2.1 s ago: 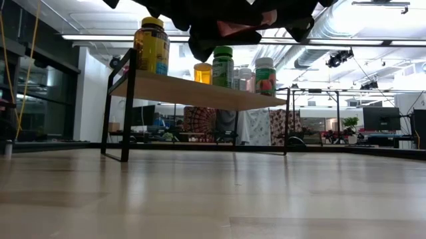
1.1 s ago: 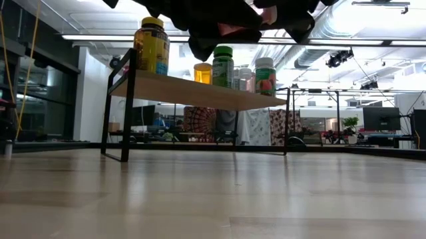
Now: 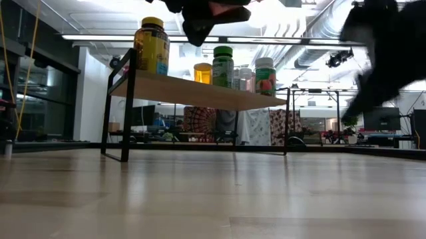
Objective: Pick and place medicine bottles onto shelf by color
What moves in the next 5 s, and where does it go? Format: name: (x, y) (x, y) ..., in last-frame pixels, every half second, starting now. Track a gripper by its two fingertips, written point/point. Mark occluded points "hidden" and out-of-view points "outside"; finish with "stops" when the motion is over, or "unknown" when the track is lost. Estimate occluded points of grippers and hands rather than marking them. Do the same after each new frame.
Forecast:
small pink translucent bottle: (232, 2) hidden hidden hidden hidden hidden hidden hidden hidden (202, 33) (204, 52)
robot's left gripper: (249, 17)/(249, 6) outside outside outside outside outside outside outside outside outside outside
robot's right gripper: (343, 109)/(338, 117) outside/(286, 12) outside outside outside outside outside outside outside (195, 20)/(202, 26) (197, 43)/(204, 48)

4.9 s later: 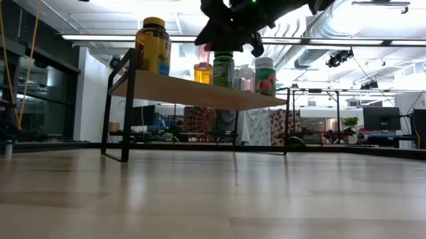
small pink translucent bottle: (204, 52) (204, 54) (205, 66) (204, 69) (204, 72) stops
robot's left gripper: outside outside outside outside outside outside outside outside (139, 38)/(139, 37) (122, 47)/(122, 47) (114, 45)/(114, 45)
robot's right gripper: (197, 43)/(204, 48) (197, 45)/(204, 50) (198, 57)/(205, 61) (196, 64)/(204, 69) (195, 65)/(203, 69) (192, 64)/(206, 70) (197, 54)/(213, 64) (230, 30)/(241, 43) (280, 52)/(289, 56) (313, 58)/(315, 62) (323, 60)/(323, 60)

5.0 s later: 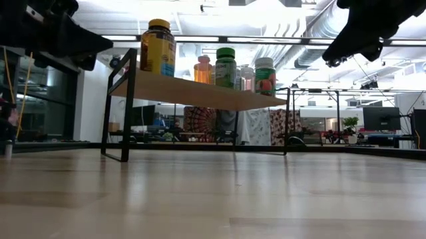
robot's left gripper: (114, 45)/(114, 45) (105, 56)/(105, 56) (102, 56)/(102, 56) (102, 56)/(102, 56) (102, 56)/(102, 56) (101, 46)/(101, 46) stops
robot's right gripper: (323, 60)/(323, 60) (325, 56)/(325, 56) (320, 19)/(320, 19) (325, 42)/(325, 42) (335, 58)/(335, 58) (336, 60)/(336, 60) (338, 53)/(338, 53) stops

